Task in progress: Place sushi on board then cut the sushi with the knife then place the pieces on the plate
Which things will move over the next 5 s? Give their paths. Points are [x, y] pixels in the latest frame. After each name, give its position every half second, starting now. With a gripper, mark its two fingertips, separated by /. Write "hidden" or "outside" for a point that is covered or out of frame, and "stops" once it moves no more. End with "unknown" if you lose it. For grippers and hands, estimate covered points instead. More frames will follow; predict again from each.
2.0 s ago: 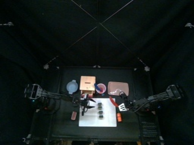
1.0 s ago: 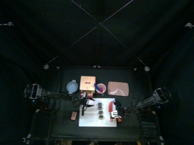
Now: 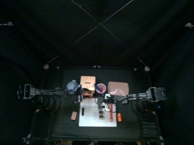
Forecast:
dark green sushi piece: [100, 104] [100, 104] [100, 104] [104, 104] [111, 104] hidden hidden [112, 87] stops
left gripper: [91, 91]/[90, 96] [89, 89]/[88, 94] [88, 89]/[88, 94] [88, 89]/[87, 94] [88, 89]/[87, 94] [87, 89]/[87, 94] stops
right gripper: [105, 110]/[105, 100] [102, 108]/[102, 98] [101, 108]/[101, 101] [105, 107]/[104, 102] [111, 102]/[110, 98] [111, 89]/[111, 86] [109, 88]/[109, 85] [109, 88]/[109, 84] [105, 102]/[105, 95] [101, 113]/[101, 105] [100, 112]/[100, 105]

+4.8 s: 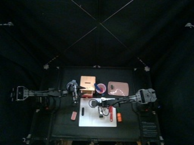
dark green sushi piece: [100, 108] [100, 108] [115, 96] hidden hidden hidden hidden hidden [116, 87] stops
dark green sushi piece: [101, 113] [101, 113] [101, 113] [101, 113] [101, 113] [101, 113] [101, 113] [101, 113] [103, 111] [107, 107] hidden
right gripper: [100, 112]/[100, 105] [100, 111]/[100, 105] [114, 99]/[114, 95] [114, 95]/[114, 91] [114, 91]/[114, 87] [112, 92]/[112, 88] [108, 102]/[108, 97] [104, 111]/[103, 105] [103, 115]/[102, 108] [107, 109]/[107, 105] [113, 98]/[112, 95]

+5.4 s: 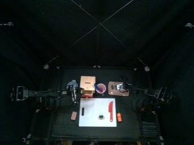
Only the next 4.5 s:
dark green sushi piece: [101, 117] [101, 117] [101, 117] [101, 117] hidden hidden hidden hidden hidden [125, 87]
right gripper: [117, 88]/[117, 85] [116, 91]/[117, 87] [115, 101]/[114, 97] [105, 116]/[105, 109] [106, 117]/[105, 110] [113, 108]/[113, 104] [120, 98]/[120, 95] [122, 89]/[123, 86] [121, 91]/[121, 87] [121, 94]/[121, 90]

